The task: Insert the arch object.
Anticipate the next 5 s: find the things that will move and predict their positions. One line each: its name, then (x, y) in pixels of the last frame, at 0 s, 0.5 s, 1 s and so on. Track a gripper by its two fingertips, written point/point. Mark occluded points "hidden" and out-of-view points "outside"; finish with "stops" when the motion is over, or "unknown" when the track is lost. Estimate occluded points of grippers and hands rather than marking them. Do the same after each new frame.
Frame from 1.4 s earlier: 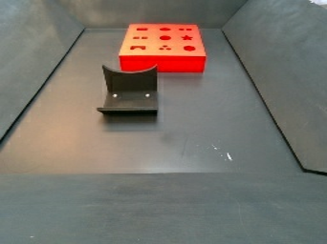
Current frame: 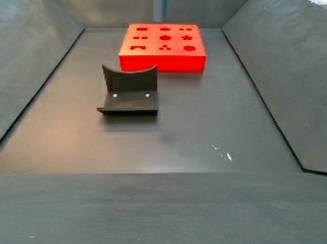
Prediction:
blue arch peg: (160, 5) (149, 5) (141, 6) (137, 9) (136, 12) (133, 15) (130, 16) (136, 23) (136, 25) (135, 27) (136, 28)
robot gripper: outside outside outside outside outside (132, 11)/(133, 8) (129, 14)/(130, 11) (135, 21)/(136, 18) (135, 22)/(136, 19) (134, 25)/(135, 22) (136, 26)/(137, 23)

